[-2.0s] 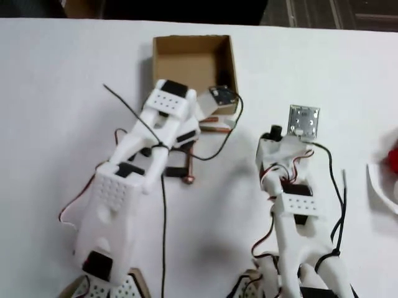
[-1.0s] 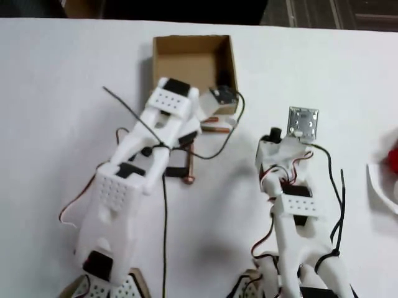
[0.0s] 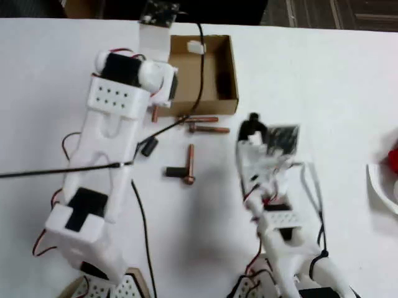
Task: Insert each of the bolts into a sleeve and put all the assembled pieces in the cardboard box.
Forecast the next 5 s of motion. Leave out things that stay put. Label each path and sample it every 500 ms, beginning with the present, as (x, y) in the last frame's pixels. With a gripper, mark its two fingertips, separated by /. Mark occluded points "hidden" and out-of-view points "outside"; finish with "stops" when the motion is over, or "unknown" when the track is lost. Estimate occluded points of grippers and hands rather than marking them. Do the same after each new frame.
copper bolt: (157, 99) (156, 80) (167, 65) (204, 73) (217, 85) (222, 97) (223, 107) (224, 115) (226, 119) (225, 119) (220, 120)
black sleeve: (253, 121) (234, 122) (226, 125) (224, 123) (224, 122) (225, 122) (225, 122) (225, 121) (226, 119) (225, 119) (220, 120)
left gripper: (154, 91)/(161, 92) (151, 72)/(159, 73) (161, 57)/(171, 59) (199, 65)/(209, 67) (214, 77)/(223, 80) (218, 90)/(228, 93) (220, 100)/(229, 104) (221, 107)/(232, 111) (220, 107)/(242, 115) (212, 103)/(234, 110) (172, 83)/(189, 87)
right gripper: (248, 123)/(259, 124) (228, 123)/(241, 123) (220, 126)/(232, 125) (218, 125)/(230, 123) (218, 124)/(230, 122) (218, 124)/(231, 122) (218, 124)/(231, 122) (219, 124)/(231, 122) (220, 124)/(232, 121) (219, 123)/(231, 121) (215, 120)/(227, 118)

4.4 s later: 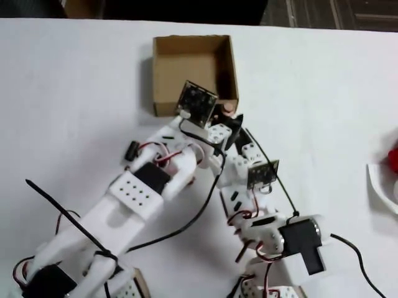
copper bolt: (226, 119) (221, 120) (217, 121) (213, 102) (213, 83) (209, 74) (206, 75) (206, 78) (206, 79) hidden hidden
black sleeve: (226, 119) (221, 120) (217, 120) (213, 100) (213, 79) (208, 67) (203, 67) hidden hidden hidden hidden
left gripper: (220, 107)/(243, 114) (180, 87)/(198, 92) (139, 67)/(154, 69) (111, 85)/(125, 86) (105, 122)/(121, 123) (106, 132)/(122, 134) (106, 133)/(123, 135) stops
right gripper: (220, 124)/(232, 121) (215, 121)/(228, 119) (211, 118)/(224, 116) (207, 99)/(219, 98) (206, 81)/(219, 78) (203, 70)/(214, 67) (199, 70)/(210, 67) (199, 74)/(210, 71) (201, 78)/(212, 75) (203, 82)/(214, 80) (204, 86)/(215, 83)

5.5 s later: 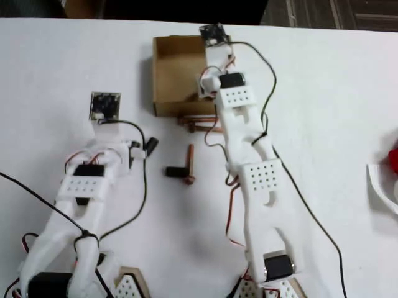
left gripper: (107, 136)/(123, 137) (107, 136)/(123, 137) (92, 134)/(108, 134) (85, 133)/(101, 132) (85, 133)/(101, 132) (83, 134)/(99, 133) (25, 155)/(35, 144) (13, 159)/(22, 147) stops
right gripper: (203, 84)/(219, 81) (208, 87)/(223, 82) (193, 96)/(207, 88) (183, 115)/(196, 104) (180, 166)/(191, 153) (177, 176)/(180, 158) (173, 180)/(176, 162) (173, 179)/(175, 165) (174, 178)/(176, 166) (174, 164)/(178, 154) (175, 151)/(179, 141)

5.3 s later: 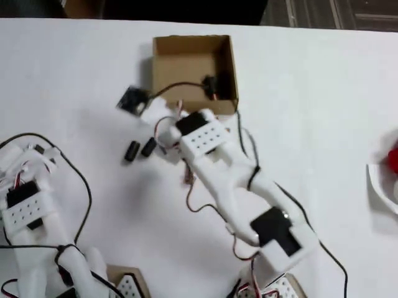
black sleeve: hidden hidden hidden (285, 113) (298, 123) stops
copper bolt: (190, 165) (191, 165) (191, 165) (191, 165) (191, 165) (191, 165) (191, 165) (185, 164) (180, 164) (170, 167) (159, 170)
left gripper: (16, 158)/(24, 146) (57, 157)/(67, 154) (98, 156)/(109, 161) (133, 159)/(147, 172) (147, 172)/(166, 185) (169, 156)/(189, 165) (180, 163)/(205, 167) (178, 166)/(188, 168) (172, 169)/(180, 173) (160, 169)/(165, 174) (146, 167)/(148, 174)
right gripper: (175, 143)/(180, 133) (211, 132)/(219, 126) (247, 121)/(257, 119) (279, 114)/(291, 116) (291, 122)/(303, 127) stops

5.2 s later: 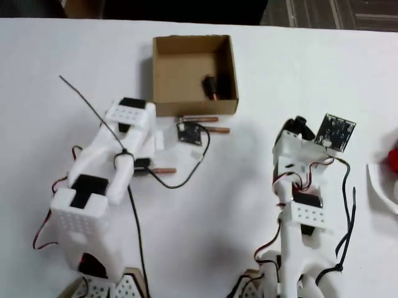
left gripper: (140, 166)/(141, 174) (136, 171)/(140, 181) (134, 149)/(142, 158) (140, 166)/(163, 164) (139, 181)/(161, 171) (137, 182)/(157, 169) (136, 180)/(157, 170) (136, 179)/(158, 170) (137, 178)/(159, 166) (138, 178)/(158, 165) (141, 179)/(154, 167)

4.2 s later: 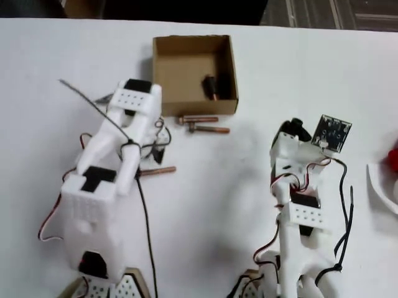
copper bolt: (154, 171) (154, 171) (154, 172) (154, 173) (153, 173) (147, 180) (144, 179) stops
left gripper: (137, 177)/(160, 164) (139, 178)/(156, 166) (141, 179)/(154, 168) (142, 178)/(154, 170) (141, 178)/(154, 171) (141, 178)/(150, 178) (139, 178)/(149, 179) (140, 171)/(149, 172) (139, 168)/(149, 169) (138, 171)/(147, 172) (138, 172)/(146, 173)

